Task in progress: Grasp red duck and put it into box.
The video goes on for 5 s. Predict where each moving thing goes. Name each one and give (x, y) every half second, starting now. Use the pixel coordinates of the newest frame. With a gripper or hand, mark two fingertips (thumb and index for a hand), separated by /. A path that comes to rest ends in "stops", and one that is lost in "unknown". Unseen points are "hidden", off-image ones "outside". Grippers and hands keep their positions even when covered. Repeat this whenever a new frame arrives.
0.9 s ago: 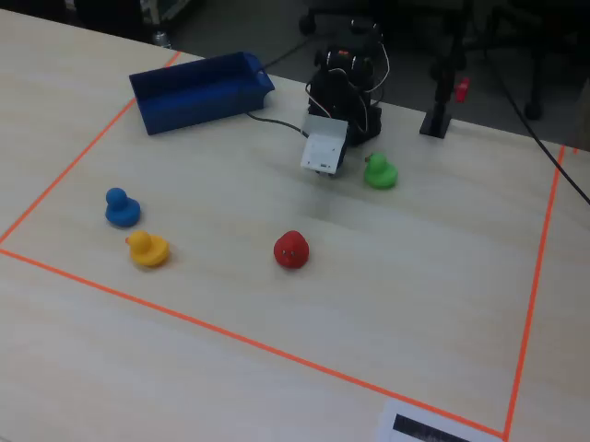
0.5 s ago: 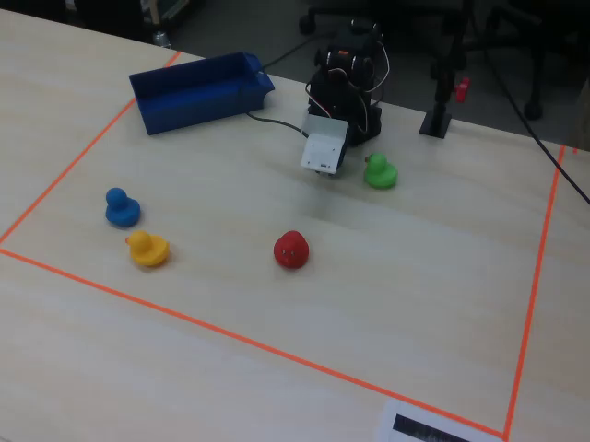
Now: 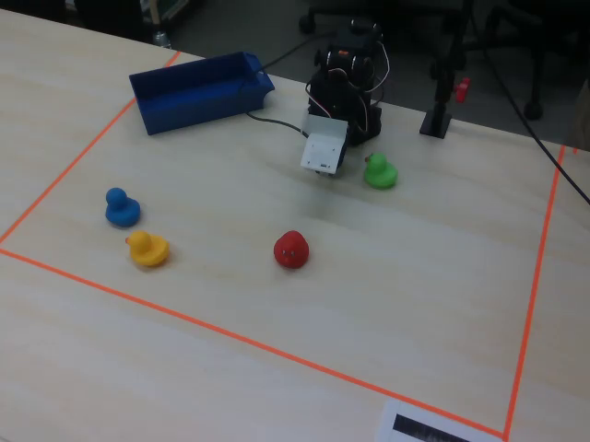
red rubber duck: (291, 250) (291, 250) (291, 250) (291, 250) (291, 250) (291, 250) (291, 250) (291, 250) (291, 250) (279, 228) (264, 201)
gripper: (321, 175)/(326, 176) (321, 175)/(326, 176) (321, 175)/(326, 176) (322, 174)/(322, 175) (322, 176)/(322, 176) (316, 178)/(326, 179) (302, 213)/(324, 217) (277, 248)/(310, 256) (277, 250)/(312, 259) (278, 255)/(312, 264) (269, 256)/(275, 258)

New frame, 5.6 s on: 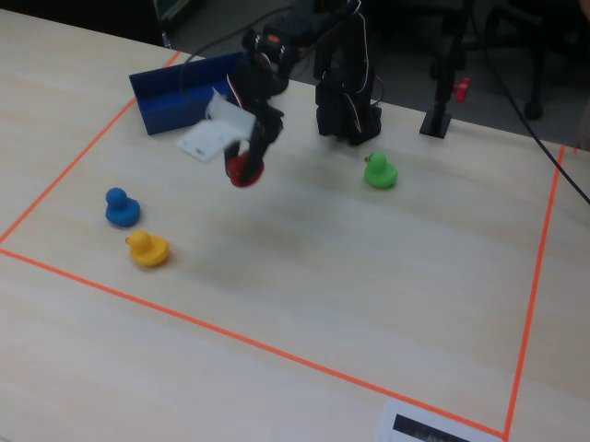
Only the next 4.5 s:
red rubber duck: (245, 169) (175, 90) (180, 74) (179, 73) (171, 72) (171, 102) stops
human hand: outside outside outside outside outside outside outside (2, 32)/(1, 46) (28, 22)/(30, 36) (62, 8)/(67, 23)
gripper: (229, 179)/(233, 181) (148, 88)/(149, 92) (170, 74)/(170, 77) (169, 75)/(168, 78) (158, 70)/(157, 77) (158, 70)/(156, 80) (179, 89)/(179, 89) (307, 149)/(307, 149) (319, 170)/(319, 170) (322, 175)/(322, 175)

